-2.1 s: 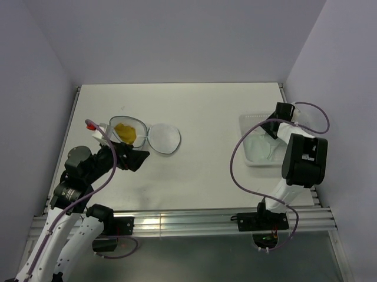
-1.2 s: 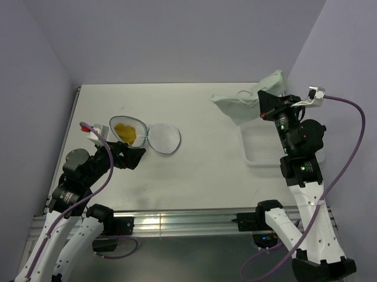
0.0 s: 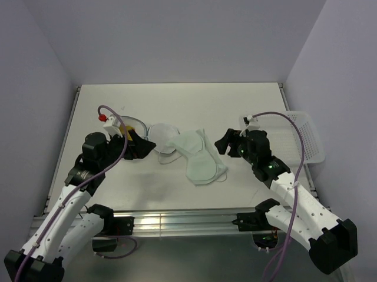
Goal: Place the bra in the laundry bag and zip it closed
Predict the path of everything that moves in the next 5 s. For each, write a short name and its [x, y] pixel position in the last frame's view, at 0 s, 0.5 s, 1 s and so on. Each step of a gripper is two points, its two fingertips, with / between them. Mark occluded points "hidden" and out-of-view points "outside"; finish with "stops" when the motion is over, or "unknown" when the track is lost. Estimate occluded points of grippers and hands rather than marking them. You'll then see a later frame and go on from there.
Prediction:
pale green bra: [197, 157] [197, 157] [201, 161] [204, 165] [205, 168] [207, 169] [203, 165] [199, 159] [197, 152] [199, 145] [199, 147]
robot's left gripper: [141, 144]/[155, 144] [168, 155]/[182, 156] [172, 152]/[186, 152] [179, 150]/[192, 150] [179, 151]/[191, 150] [188, 150]/[188, 150] [188, 142]/[188, 142] [194, 141]/[194, 141] [193, 142]/[193, 142] [174, 135]/[187, 148] [178, 143]/[191, 156]
robot's right gripper: [215, 143]/[229, 144] [214, 166]/[225, 167] [217, 175]/[217, 175] [216, 184]/[218, 184] [217, 179]/[221, 180] [217, 165]/[221, 166] [213, 153]/[226, 154] [207, 133]/[218, 130] [204, 137]/[205, 137] [205, 120]/[205, 120] [203, 127]/[203, 127]

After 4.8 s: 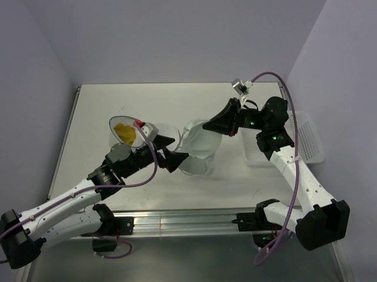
pale green bra: [200, 147] [197, 146] [194, 145] [189, 147] [186, 151] [183, 155] [183, 156] [180, 153] [182, 151] [185, 145] [188, 138]
white mesh laundry bag: [143, 137] [143, 137] [143, 137] [143, 137] [143, 137] [143, 137] [143, 137] [143, 137] [143, 137] [151, 139] [159, 141]
yellow garment: [125, 133] [125, 133] [125, 133] [125, 133] [125, 133] [125, 133] [125, 133] hidden [125, 133] [135, 137] [146, 140]
robot's left gripper: [175, 140]/[188, 153] [184, 150]/[189, 157] [188, 151]/[188, 151] [177, 131]/[177, 131] [172, 133]/[172, 133] [174, 140]/[174, 140] [175, 143]/[176, 143] [151, 129]/[165, 129] [111, 137]/[122, 130] [116, 137]/[117, 136] [140, 141]/[140, 141]
robot's right gripper: [203, 125]/[203, 125] [203, 126]/[203, 126] [201, 123]/[201, 123] [194, 155]/[195, 146] [190, 149]/[198, 135] [183, 151]/[187, 137] [183, 156]/[182, 150] [182, 149]/[182, 149] [185, 147]/[186, 147] [188, 145]/[188, 145] [193, 135]/[193, 135]

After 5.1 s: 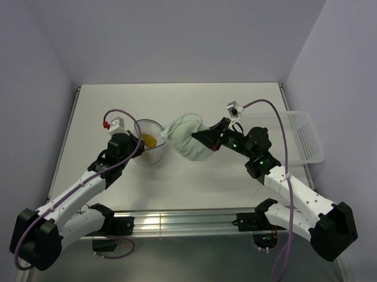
pale green bra: [188, 137] [161, 142] [157, 149] [161, 157] [159, 152] [157, 151] [157, 153] [158, 155] [159, 155] [160, 155] [165, 149]
white mesh laundry bag: [160, 142] [170, 158] [172, 161] [170, 162] [173, 159] [172, 157] [171, 157] [171, 157] [172, 158] [172, 160] [179, 153]
yellow garment: [148, 141] [150, 155] hidden [151, 145] hidden hidden hidden hidden hidden hidden hidden
robot's left gripper: [143, 141]/[143, 141] [144, 150]/[144, 150] [141, 149]/[141, 149] [140, 149]/[140, 149] [150, 150]/[150, 150] [153, 152]/[153, 152] [152, 155]/[152, 155] stops
robot's right gripper: [193, 134]/[193, 133] [161, 132]/[162, 132] [162, 144]/[163, 144] [165, 155]/[166, 155] [157, 146]/[157, 145] [153, 155]/[154, 155] [151, 153]/[154, 152] [152, 161]/[168, 157] [175, 149]/[187, 146] [207, 169]/[217, 168] [211, 160]/[211, 160]

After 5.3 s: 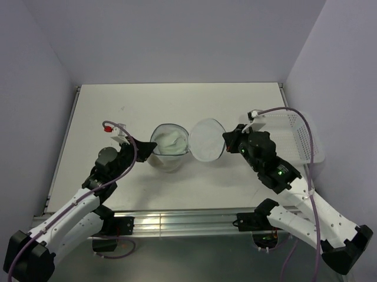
pale green bra: [171, 143] [177, 150] [182, 146] [179, 153] [175, 156] [174, 153] [175, 150] [175, 148] stops
white mesh laundry bag: [186, 145] [186, 151] [188, 148] [182, 151] [176, 153] [175, 150] [176, 147] [176, 145] stops
yellow garment: [160, 160] [166, 165] [169, 162] hidden hidden hidden hidden hidden hidden hidden hidden
robot's left gripper: [156, 143]/[156, 143] [169, 152]/[169, 152] [172, 147]/[172, 147] [170, 155]/[170, 155] [161, 152]/[161, 152] [162, 147]/[162, 147] [163, 143]/[163, 143] [165, 135]/[165, 135] stops
robot's right gripper: [224, 134]/[224, 134] [217, 136]/[217, 136] [218, 133]/[218, 133] [171, 132]/[181, 129] [196, 136]/[207, 136] [188, 145]/[200, 149] [192, 144]/[193, 145] [191, 141]/[200, 146] [190, 144]/[200, 151] [191, 138]/[200, 144] [193, 141]/[201, 148]

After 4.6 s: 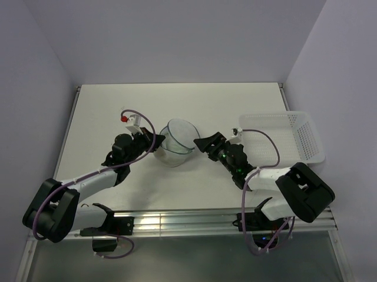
robot's left gripper: [164, 136]/[164, 136] [165, 136]/[165, 136] [165, 137]/[165, 137] [149, 139]/[158, 137] [185, 169]/[189, 168] [190, 159]/[196, 157] [191, 156]/[194, 155] [191, 156]/[193, 156] [190, 158]/[191, 157] [188, 160]/[191, 159] [191, 160]/[194, 159]
robot's right gripper: [195, 139]/[203, 146] [193, 140]/[199, 146] [194, 138]/[194, 139] [193, 141]/[193, 141] [191, 143]/[191, 143] [193, 145]/[193, 146] [194, 146]/[194, 146] [194, 147]/[194, 147] [192, 147]/[192, 147] stops

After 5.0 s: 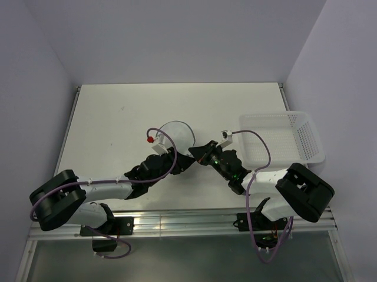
white mesh laundry bag: [176, 145] [176, 145] [176, 145] [176, 145] [176, 145] [176, 145] [176, 145] [176, 145] [175, 145] [171, 145] [168, 146]
robot's left gripper: [191, 160]/[194, 159] [191, 159]/[194, 158] [188, 161]/[193, 159] [187, 160]/[191, 158] [185, 161]/[190, 159] [185, 161]/[190, 160] [185, 162]/[192, 161] [189, 161]/[192, 160] [190, 161]/[190, 161] [176, 161]/[176, 161] [176, 161]/[176, 161]
robot's right gripper: [190, 148]/[190, 148] [190, 149]/[190, 149] [190, 149]/[190, 149] [190, 149]/[190, 149] [190, 149]/[190, 149] [190, 149]/[190, 149] [190, 149]/[190, 149] [190, 149]/[190, 149] [190, 149]/[190, 149] [186, 144]/[186, 144] [177, 134]/[186, 135]

